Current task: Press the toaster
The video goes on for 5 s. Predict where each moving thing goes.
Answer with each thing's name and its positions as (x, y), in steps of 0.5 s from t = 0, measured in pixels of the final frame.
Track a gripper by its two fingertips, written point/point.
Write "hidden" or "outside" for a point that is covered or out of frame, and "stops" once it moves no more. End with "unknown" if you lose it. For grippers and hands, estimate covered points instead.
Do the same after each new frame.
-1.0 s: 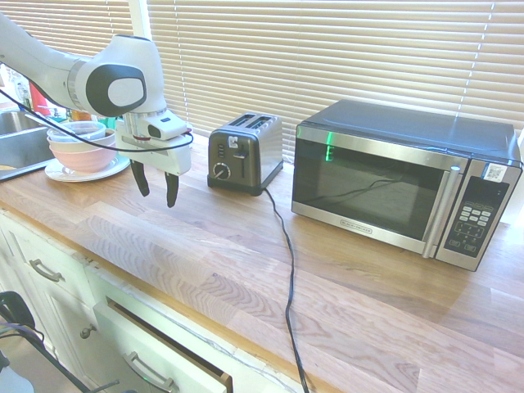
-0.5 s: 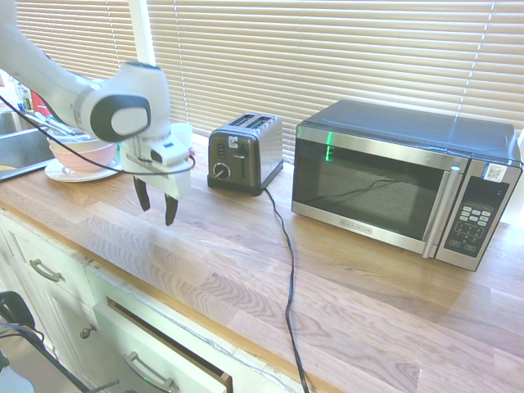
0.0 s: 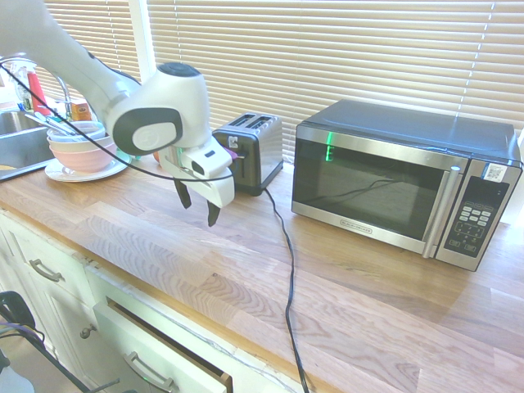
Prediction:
gripper: (212, 223)/(189, 207) (214, 185)/(191, 170) (230, 158)/(208, 144) (229, 144)/(208, 132) (238, 151)/(218, 138) (236, 151)/(218, 140) (237, 150)/(227, 143) (234, 138)/(232, 136) (244, 150)/(244, 150) (243, 151)/(243, 151) (242, 158)/(242, 158)

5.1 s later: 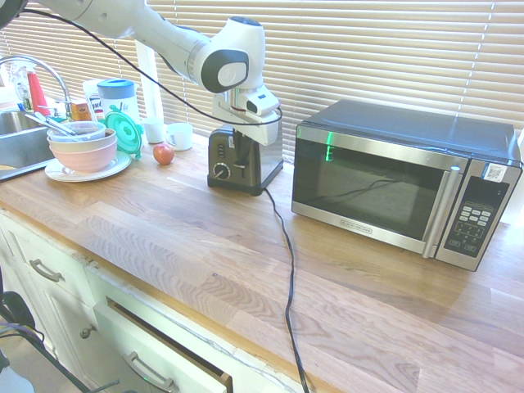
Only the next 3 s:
gripper: (242, 159)/(242, 159) (241, 164)/(241, 164) (242, 168)/(242, 168) (242, 165)/(242, 165) (218, 153)/(218, 153) (173, 195)/(173, 195) (167, 198)/(167, 198)

